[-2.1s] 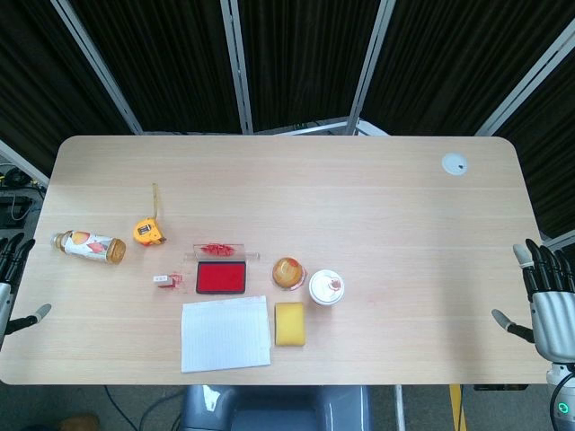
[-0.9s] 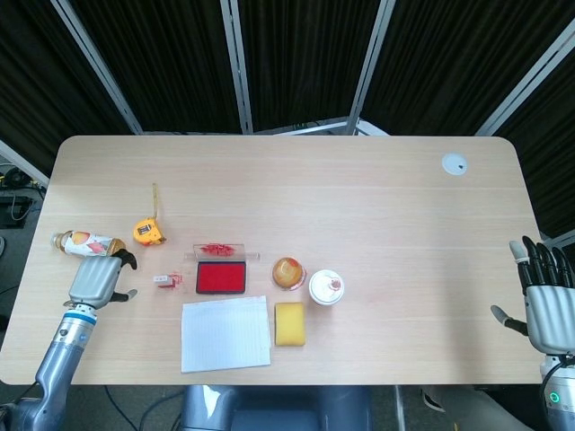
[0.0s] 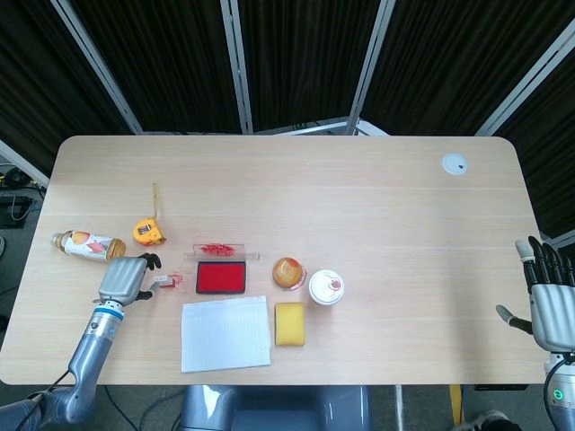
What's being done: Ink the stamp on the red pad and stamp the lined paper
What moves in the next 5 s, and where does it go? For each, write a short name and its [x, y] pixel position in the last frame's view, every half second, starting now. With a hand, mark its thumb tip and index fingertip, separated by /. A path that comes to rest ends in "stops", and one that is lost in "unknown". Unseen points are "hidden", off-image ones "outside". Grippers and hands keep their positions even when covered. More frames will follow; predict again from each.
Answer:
small red and white stamp: [164, 281] [165, 281] [166, 279] [174, 276] [206, 268] [222, 268] [226, 267] stops
left robot hand: [158, 284]/[159, 268] [162, 282]/[162, 270] [163, 280]/[163, 272] [172, 278]/[173, 269] [203, 270]/[205, 260] [222, 271]/[224, 261] [226, 269]/[228, 260] stops
right robot hand: [498, 307]/[518, 242] [500, 306]/[520, 242] [500, 306]/[520, 242] [501, 306]/[522, 241] [503, 304]/[526, 239] [509, 303]/[534, 238] [514, 301]/[540, 237] [516, 300]/[542, 236] stops

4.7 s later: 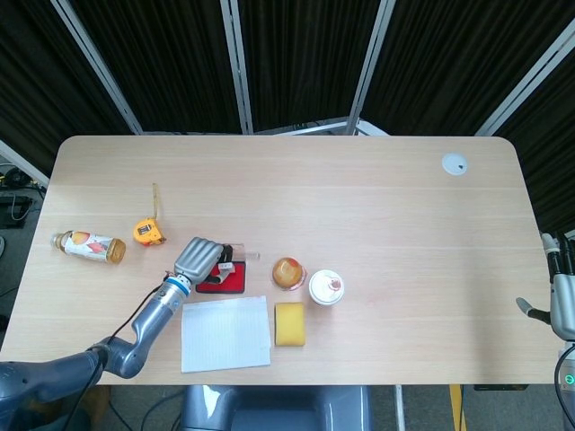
small red and white stamp: [226, 268] [228, 268] [231, 286] [240, 303] [245, 308] [246, 307] [246, 308] [246, 308] [246, 308] [243, 303] [203, 282]
left robot hand: [227, 271]/[229, 261] [228, 270]/[229, 261] [230, 289]/[232, 278] [240, 306]/[242, 296] [246, 311]/[248, 301] [247, 311]/[249, 300] [248, 312]/[250, 301] [248, 312]/[250, 301] [248, 311]/[249, 300] [246, 306]/[247, 295] [204, 286]/[205, 275]

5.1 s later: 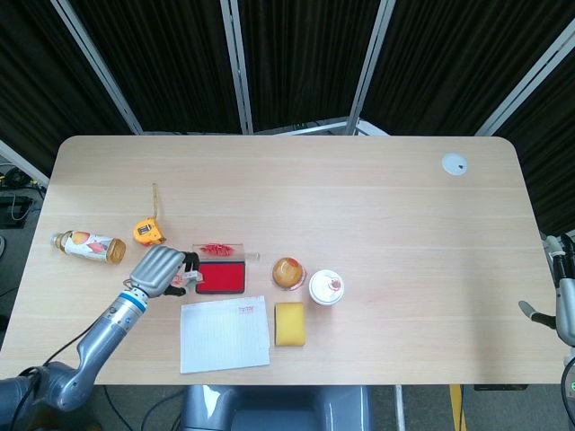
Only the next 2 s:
small red and white stamp: [193, 277] [175, 282] [170, 282] stops
left robot hand: [193, 282]/[195, 270] [175, 286]/[176, 275] [169, 286]/[171, 276] [167, 286]/[168, 276] [165, 291]/[173, 268]

